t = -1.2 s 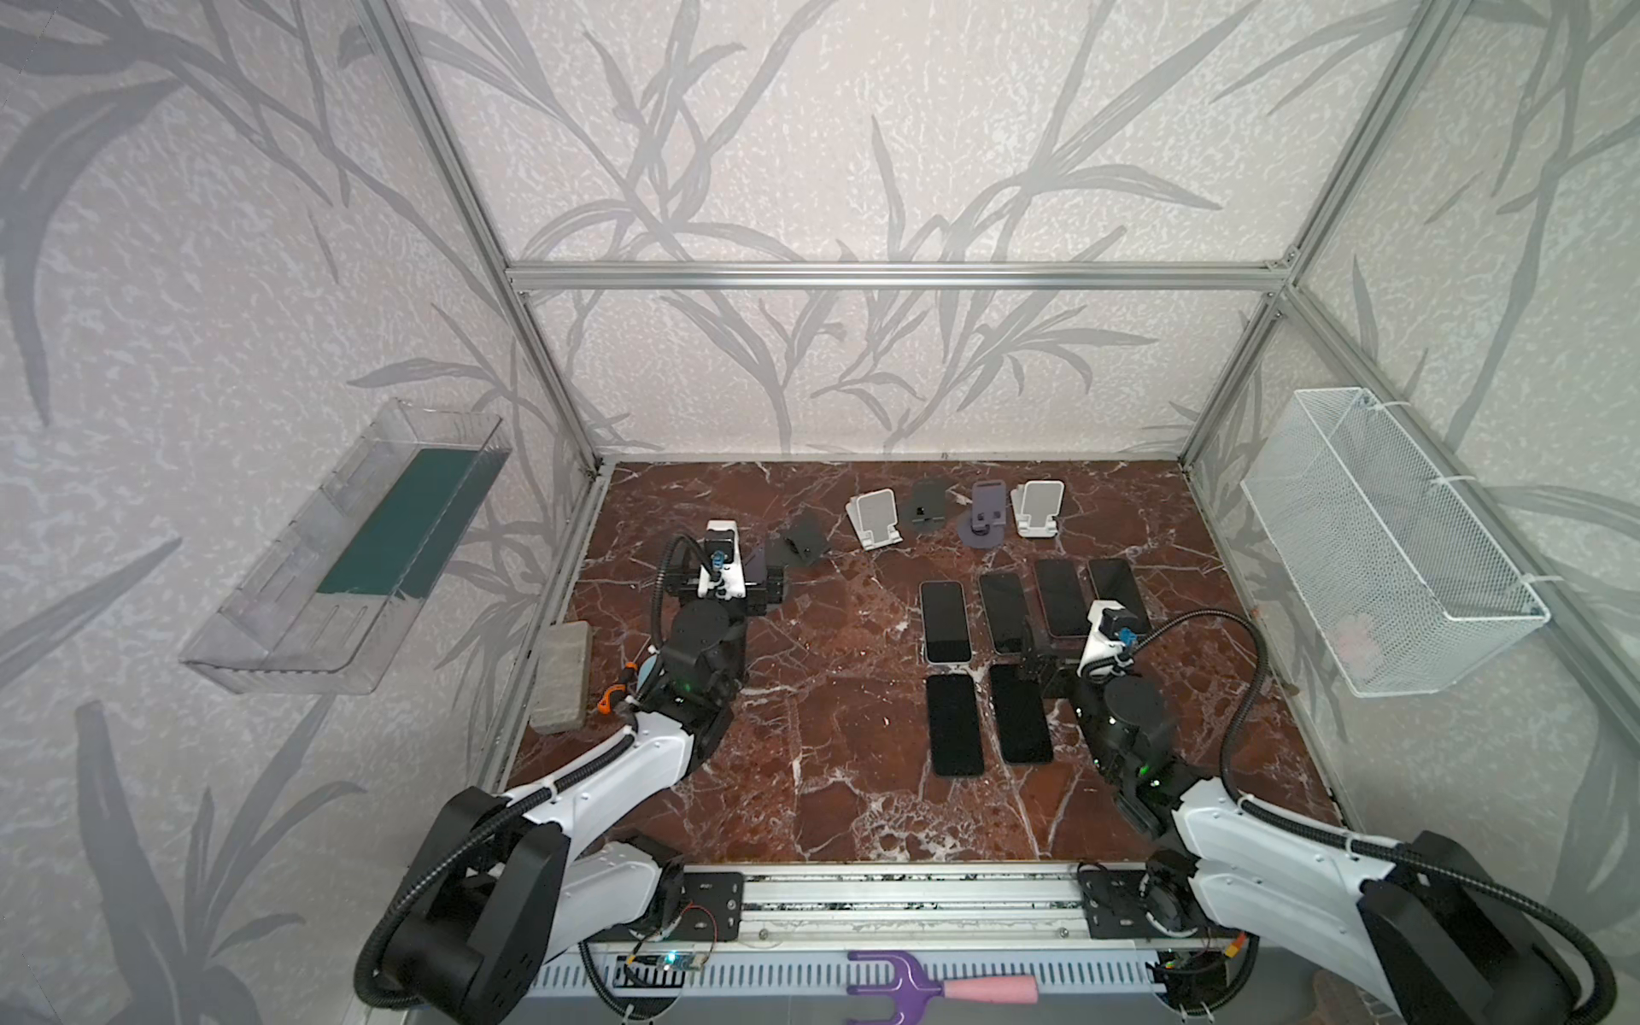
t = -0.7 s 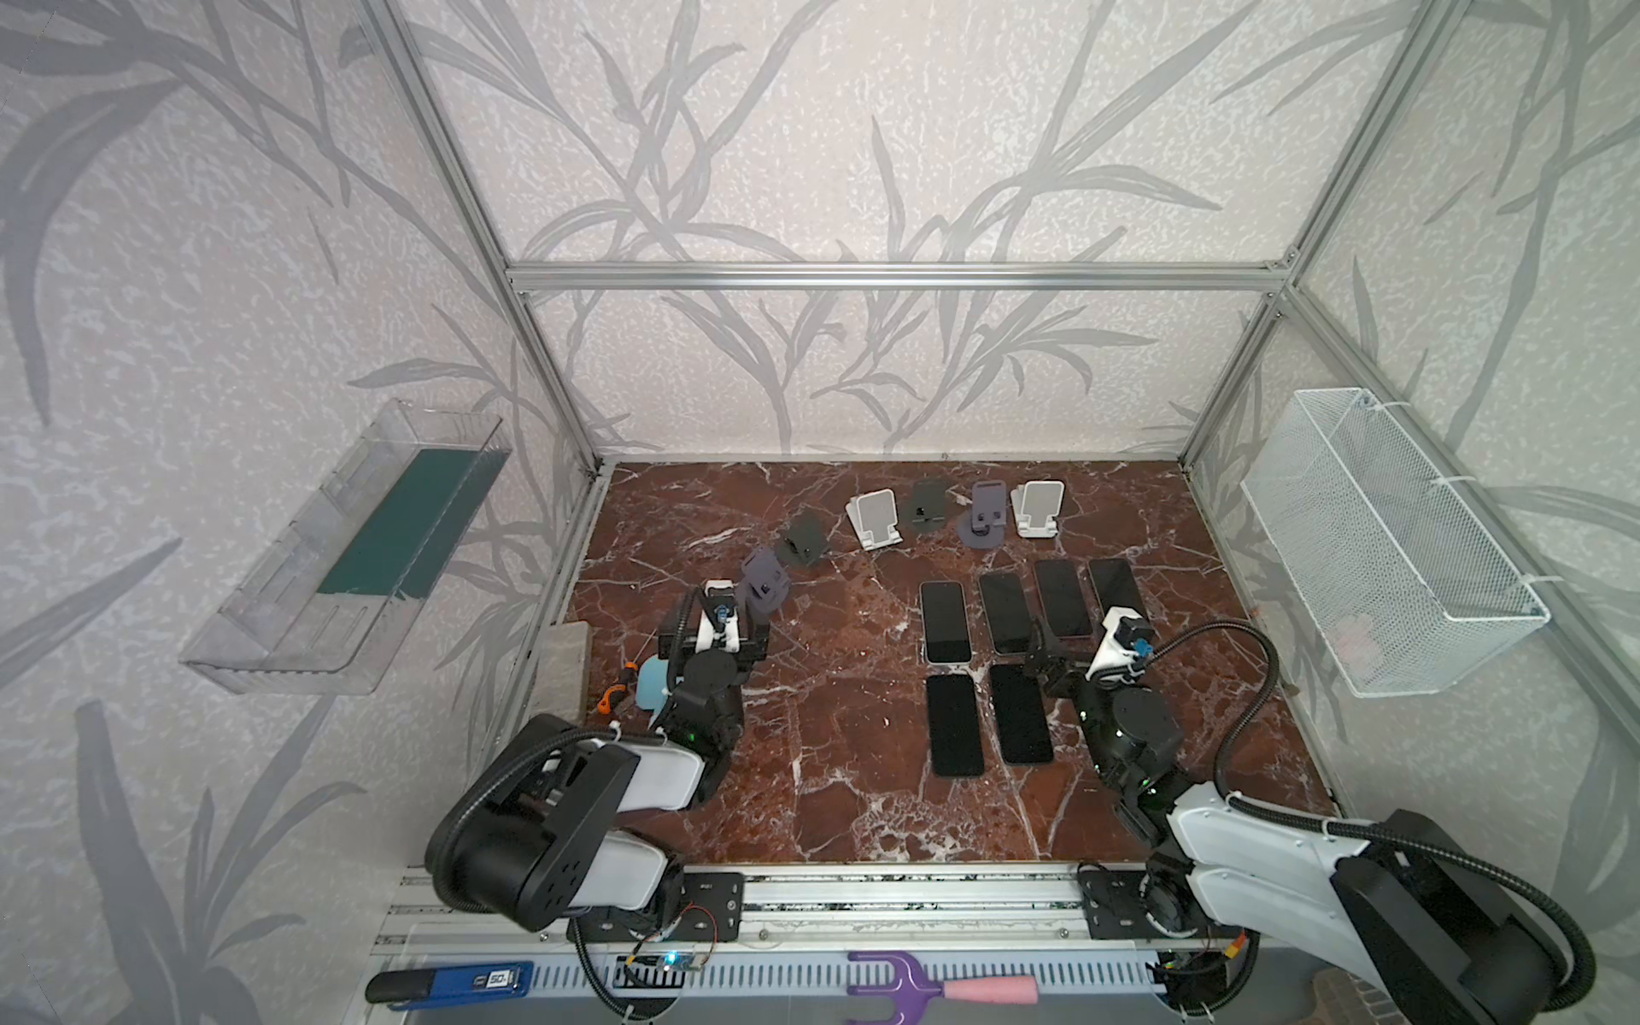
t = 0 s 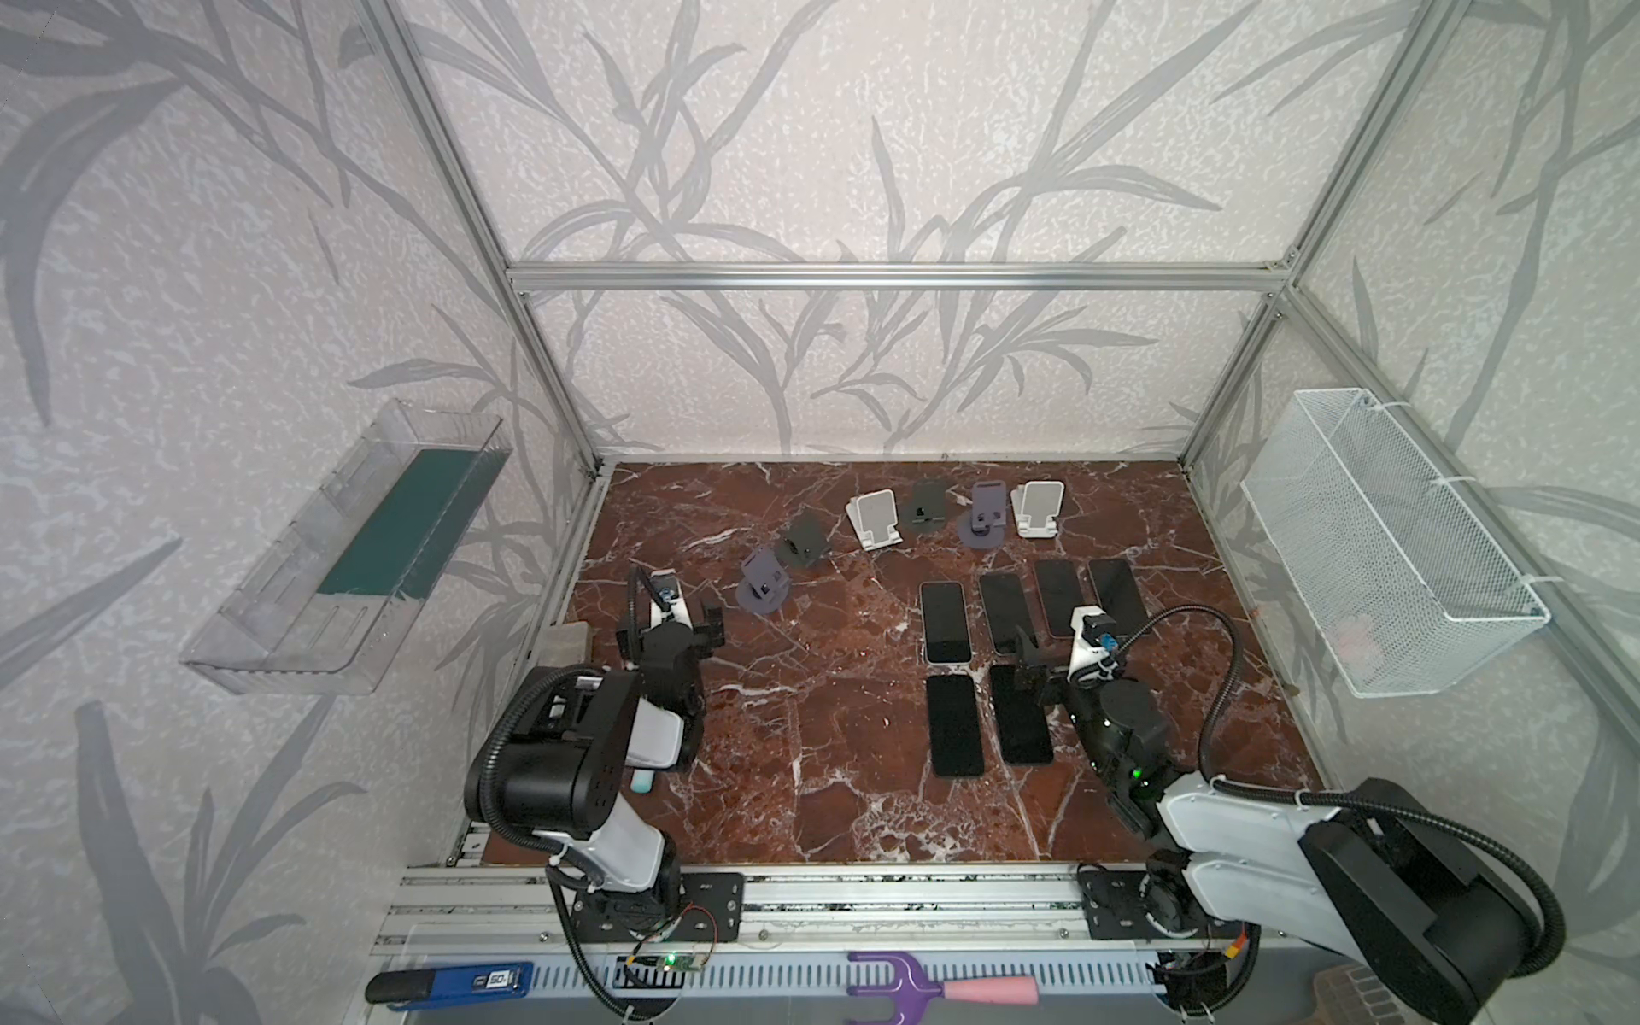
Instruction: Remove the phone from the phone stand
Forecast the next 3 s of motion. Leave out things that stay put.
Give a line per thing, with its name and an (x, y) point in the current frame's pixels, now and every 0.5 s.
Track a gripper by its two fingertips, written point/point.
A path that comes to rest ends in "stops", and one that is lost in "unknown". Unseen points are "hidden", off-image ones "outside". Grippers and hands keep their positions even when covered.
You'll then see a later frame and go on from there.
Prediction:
right gripper: (1020, 641)/(1102, 630) (1030, 641)/(1117, 618) (1040, 630)/(1128, 615) (1050, 619)/(1139, 612) stops

